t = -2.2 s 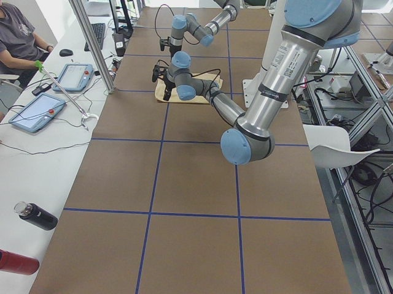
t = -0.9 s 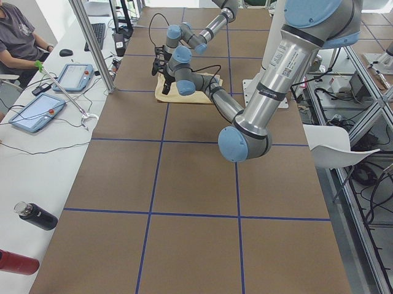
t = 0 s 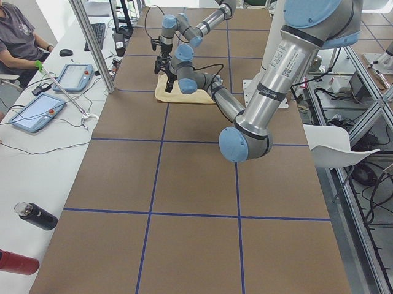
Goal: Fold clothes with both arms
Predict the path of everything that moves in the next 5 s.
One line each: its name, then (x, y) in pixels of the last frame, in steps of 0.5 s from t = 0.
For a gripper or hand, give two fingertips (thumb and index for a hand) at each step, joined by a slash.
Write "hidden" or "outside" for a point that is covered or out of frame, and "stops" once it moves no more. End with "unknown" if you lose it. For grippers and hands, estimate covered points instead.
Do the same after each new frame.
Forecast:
robot's left gripper: (172, 90)/(174, 75) (195, 86)/(195, 72) (209, 94)/(206, 80) (216, 101)/(213, 88) (219, 102)/(216, 90) (219, 103)/(217, 92) (219, 103)/(217, 93) (218, 99)/(217, 96) stops
robot's right gripper: (168, 67)/(166, 60) (177, 60)/(177, 54) (188, 57)/(189, 52) (191, 59)/(192, 54) (191, 59)/(192, 54) (191, 59)/(192, 54) (191, 59)/(192, 54) (191, 59)/(192, 54) (193, 58)/(194, 53) (198, 65)/(202, 60) (210, 77)/(216, 71)

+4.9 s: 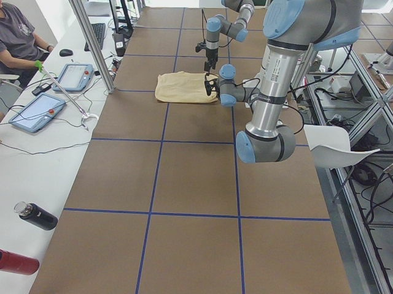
human hand on the left: (43, 64)/(45, 67) (44, 62)/(46, 64) (44, 61)/(47, 63) (44, 61)/(47, 63) (44, 61)/(47, 63) (44, 61)/(47, 63) (44, 61)/(47, 63) (44, 62)/(46, 64) (44, 62)/(46, 64) (46, 59)/(48, 61) (47, 57)/(50, 58)
robot's left gripper: (218, 96)/(218, 96) (218, 97)/(218, 96) (218, 96)/(217, 96) (217, 96)/(217, 96) (217, 96)/(217, 96) (217, 96)/(217, 96) (217, 97)/(217, 96) (217, 94)/(217, 93) (224, 87)/(224, 86) (228, 85)/(228, 85) (219, 83)/(218, 82)
robot's right gripper: (208, 75)/(213, 69) (215, 80)/(221, 73) (216, 81)/(221, 74) (216, 81)/(220, 74) (216, 82)/(220, 75) (217, 81)/(219, 78) (217, 79)/(217, 79) (214, 76)/(214, 76) (217, 75)/(217, 74) (221, 73)/(221, 73) (207, 66)/(207, 66)

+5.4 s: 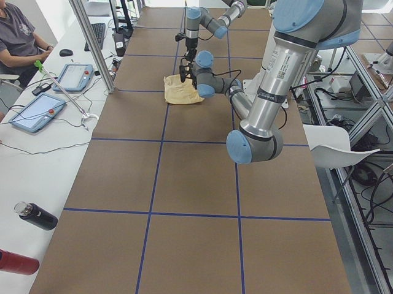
human hand on the left: (48, 55)/(51, 56) (35, 36)/(35, 36) (22, 18)/(20, 16) (12, 5)/(8, 1) (11, 5)/(7, 2) (21, 23)/(19, 21) (32, 42)/(32, 42) (42, 61)/(45, 63) (41, 66)/(43, 69) stops
robot's left gripper: (196, 84)/(196, 83) (174, 92)/(174, 91) (170, 96)/(170, 96) (169, 94)/(169, 94) (167, 96)/(167, 91) (162, 106)/(160, 92) (158, 113)/(158, 98) (157, 116)/(157, 101) stops
robot's right gripper: (192, 66)/(192, 66) (177, 69)/(178, 69) (172, 75)/(172, 75) (170, 76)/(171, 75) (168, 75)/(169, 74) (163, 69)/(168, 65) (173, 75)/(176, 71) (180, 84)/(180, 77) (170, 87)/(170, 79) (162, 86)/(162, 77) (158, 82)/(158, 74)

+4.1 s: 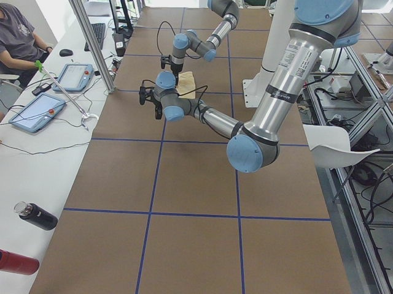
robot's left gripper: (157, 117)/(157, 102) (157, 117)/(157, 102) (157, 117)/(157, 102) (157, 117)/(157, 102) (157, 117)/(157, 102) (157, 118)/(157, 103) (157, 119)/(157, 104) (152, 119)/(154, 105) (145, 129)/(147, 113) (141, 142)/(147, 126) (140, 151)/(145, 135)
robot's right gripper: (168, 87)/(168, 78) (161, 86)/(162, 77) (158, 82)/(159, 74) (167, 84)/(167, 75) (170, 87)/(170, 79) (167, 91)/(167, 83) (164, 91)/(164, 83) (161, 85)/(161, 77) (160, 65)/(161, 57) (158, 39)/(160, 32) (163, 24)/(165, 16)

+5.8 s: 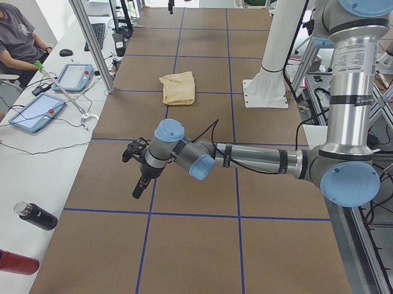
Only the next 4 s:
human hand on the right: (50, 52)/(52, 55) (50, 52)/(52, 55) (50, 52)/(52, 55) (50, 52)/(52, 55) (59, 47)/(62, 48) (70, 40)/(75, 38) (69, 41)/(73, 39) (58, 47)/(61, 48) (47, 54)/(49, 56)
robot's left gripper: (137, 195)/(147, 178) (134, 205)/(150, 189) (158, 204)/(168, 184) (168, 210)/(174, 189) (169, 220)/(175, 199) (166, 222)/(172, 201) (167, 215)/(172, 193) stops
robot's right gripper: (172, 14)/(174, 7) (183, 13)/(184, 8) (192, 11)/(193, 7) (196, 11)/(197, 6) stops

